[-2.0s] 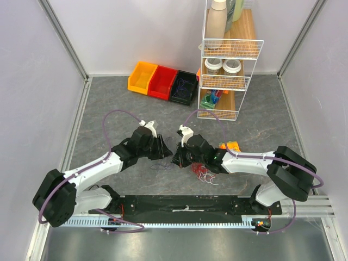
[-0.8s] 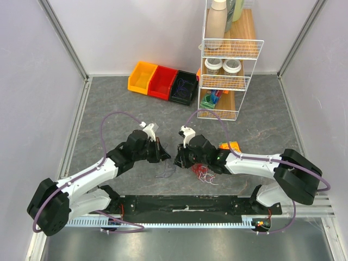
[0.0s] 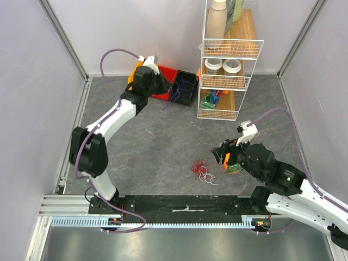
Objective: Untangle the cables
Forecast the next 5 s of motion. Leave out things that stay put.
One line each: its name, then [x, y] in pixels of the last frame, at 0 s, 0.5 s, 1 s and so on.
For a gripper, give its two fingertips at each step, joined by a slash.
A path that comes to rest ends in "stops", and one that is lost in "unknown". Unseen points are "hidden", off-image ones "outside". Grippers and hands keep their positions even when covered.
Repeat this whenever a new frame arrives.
thin purple cable: [175, 93] [188, 78] [183, 88] stops
thin red cable: [201, 169] [201, 169] [201, 169] [201, 169] [201, 169] [201, 169] [201, 169] [201, 169] [201, 169] [200, 167] [195, 159]
robot's left gripper: [171, 84]/[171, 84] [187, 65]/[187, 65] [181, 91]/[181, 91] [184, 82]/[184, 82] [186, 88]/[186, 88] [180, 83]/[189, 82] [171, 93]/[180, 92] [188, 160]/[196, 164] [190, 163]/[197, 165] [194, 164]/[199, 165] [187, 153]/[187, 153]
robot's right gripper: [211, 149]/[223, 145] [214, 149]/[227, 145] [213, 149]/[226, 145] [212, 150]/[225, 146] [213, 150]/[225, 146] [209, 153]/[221, 149] [203, 160]/[214, 156] [206, 167]/[214, 166] [212, 169]/[220, 168] [214, 169]/[217, 168] [214, 157]/[214, 157]

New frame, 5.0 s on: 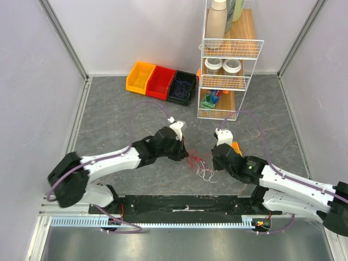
thin red cable: [195, 160] [180, 145] [155, 140] [150, 144] [147, 149] [154, 157] [155, 161] [158, 162] stops
thin white cable: [205, 173] [203, 165] [208, 164] [202, 166] [195, 168] [189, 169] [185, 168] [183, 166] [184, 168] stops
robot's left gripper: [188, 155]/[188, 155] [155, 140]/[155, 140] [115, 139]/[115, 139] [85, 135]/[85, 135] [116, 137]/[116, 137] [132, 148]/[132, 148] [136, 152]/[139, 152] [144, 151]/[155, 151] [174, 156]/[183, 160] [176, 153]/[184, 156] [176, 154]/[186, 159]
robot's right gripper: [214, 159]/[214, 159] [221, 150]/[221, 150] [225, 143]/[225, 143] [222, 142]/[222, 142] [197, 150]/[197, 150] [188, 154]/[188, 154] [168, 150]/[174, 144] [192, 167]/[200, 163] [192, 168]/[197, 167] [186, 167]/[189, 167] [187, 169]/[191, 168]

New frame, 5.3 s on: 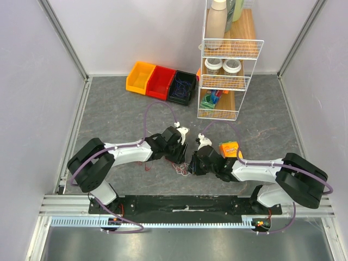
thin white cable: [182, 169] [182, 169] [182, 169] [184, 166] [189, 162] [189, 158] [187, 155] [185, 154] [185, 153] [181, 144] [170, 142]
robot's left gripper: [178, 158]/[184, 161] [177, 157]/[185, 161] [175, 159]/[182, 163] [174, 157]/[179, 160] [176, 157]/[183, 161] [174, 156]/[181, 161] [175, 152]/[181, 160] [177, 153]/[179, 156] [181, 160]/[181, 160] [151, 140]/[151, 140] [103, 137]/[103, 137]
robot's right gripper: [188, 169]/[189, 169] [188, 169]/[188, 169] [188, 169]/[188, 169] [190, 165]/[190, 165] [193, 160]/[193, 160] [192, 156]/[192, 156] [189, 150]/[189, 150] [189, 153]/[189, 153] [189, 152]/[189, 152] [229, 143]/[229, 143] [243, 143]/[243, 143]

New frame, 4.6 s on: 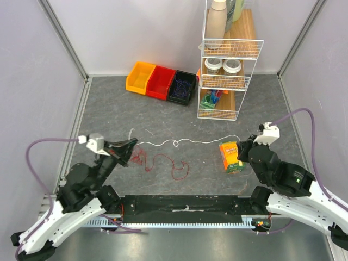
thin white cable: [179, 141] [167, 143] [179, 160] [185, 165] [186, 165] [185, 165] [184, 166] [184, 168] [183, 169] [184, 171] [178, 140]
robot's left gripper: [137, 138]/[137, 138] [103, 138]/[103, 138] [168, 149]/[168, 149] [187, 157]/[187, 157] [184, 155]/[184, 155] [185, 158]/[185, 158] [181, 158]/[181, 158] [181, 157]/[181, 157] [182, 160]/[182, 160] [182, 156]/[182, 156] [176, 107]/[176, 107]
robot's right gripper: [238, 142]/[238, 142] [241, 143]/[241, 143] [198, 157]/[198, 157] [186, 159]/[186, 159] [186, 159]/[186, 159] [186, 159]/[186, 159] [187, 159]/[187, 159] [187, 162]/[187, 162] [186, 162]/[186, 162] [185, 160]/[187, 158] [199, 151]/[211, 144]

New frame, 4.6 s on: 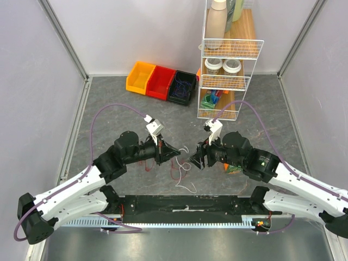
thin white cable: [184, 169] [175, 128] [166, 87] [165, 68] [166, 64] [165, 54] [163, 61] [165, 64] [163, 34] [159, 45] [156, 55]
robot's left gripper: [180, 151]/[180, 151] [167, 85]/[167, 85] [157, 41]/[157, 41] [162, 41]/[162, 41] [164, 40]/[164, 40] [152, 23]/[152, 23] [153, 34]/[153, 34] [155, 44]/[155, 44] outside [150, 24]/[150, 24] [145, 21]/[145, 21]
robot's right gripper: [188, 158]/[196, 151] [201, 150]/[213, 144] [203, 151]/[216, 145] [198, 153]/[211, 147] [197, 153]/[209, 147] [196, 153]/[209, 147] [196, 154]/[208, 148] [194, 154]/[206, 149] [193, 154]/[206, 148] [191, 148]/[203, 143] [165, 118]/[177, 112]

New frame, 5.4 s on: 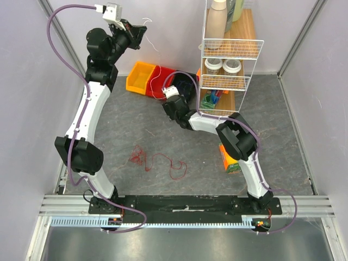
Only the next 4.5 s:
thin purple cable: [182, 90] [178, 96] [169, 120] [166, 120] [165, 116] hidden hidden hidden hidden hidden
thin white cable: [154, 63] [154, 65] [154, 67] [155, 68] [154, 67] [155, 66] [153, 65] [149, 65] [138, 74] [126, 82]
robot's left gripper: [146, 27]/[146, 27] [146, 28]/[146, 28] [145, 29]/[145, 29] [146, 34]/[146, 34] [148, 34]/[148, 34] [149, 35]/[149, 35] [143, 35]/[143, 35] [148, 44]/[148, 44] [143, 63]/[143, 63] [122, 52]/[122, 52]
robot's right gripper: [172, 112]/[182, 108] [167, 116]/[175, 111] [164, 121]/[172, 116] [162, 127]/[170, 122] [161, 126]/[168, 122] [170, 122]/[170, 122] [173, 87]/[173, 87] [176, 80]/[176, 80] [176, 75]/[176, 75] [181, 90]/[181, 90]

